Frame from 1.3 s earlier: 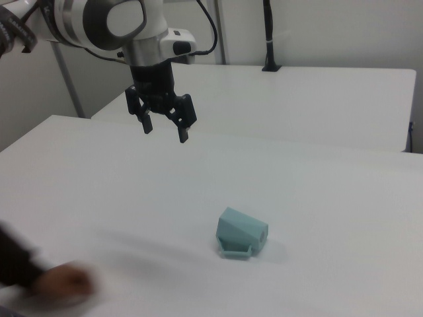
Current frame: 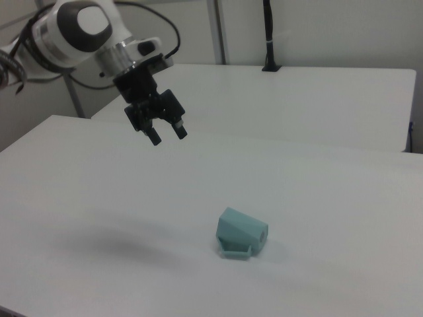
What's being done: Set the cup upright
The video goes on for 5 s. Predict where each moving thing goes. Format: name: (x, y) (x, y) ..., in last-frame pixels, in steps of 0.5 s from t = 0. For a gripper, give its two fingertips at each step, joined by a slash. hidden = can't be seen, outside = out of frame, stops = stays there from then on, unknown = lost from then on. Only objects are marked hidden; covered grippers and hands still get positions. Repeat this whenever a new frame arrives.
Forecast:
teal hexagonal mug: (242, 233) (242, 233) (242, 233) (242, 233) (242, 233) (243, 234) (237, 227) (219, 208) (202, 188) (188, 187) (175, 193)
gripper: (182, 135)/(159, 142) (178, 157)/(164, 176) (194, 173)/(186, 193) (218, 194)/(212, 213) (234, 204)/(226, 221) (242, 212)/(234, 226) (243, 219)/(242, 221) (245, 217)/(244, 219) (215, 181)/(213, 181) (184, 182)/(182, 181) (172, 197)/(170, 196)

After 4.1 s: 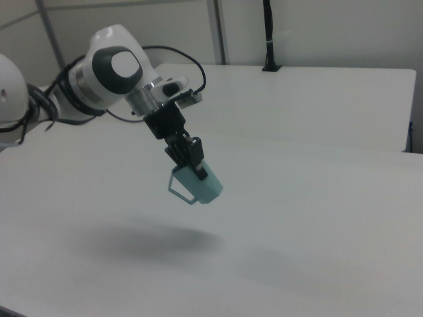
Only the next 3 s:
teal hexagonal mug: (197, 182) (184, 189) (171, 195) (159, 201) stops
gripper: (204, 176)/(202, 176) (181, 188)/(179, 186) (168, 197)/(166, 195) (168, 204)/(166, 203) (172, 207)/(158, 195) (176, 165)/(157, 149) (184, 138)/(158, 125)

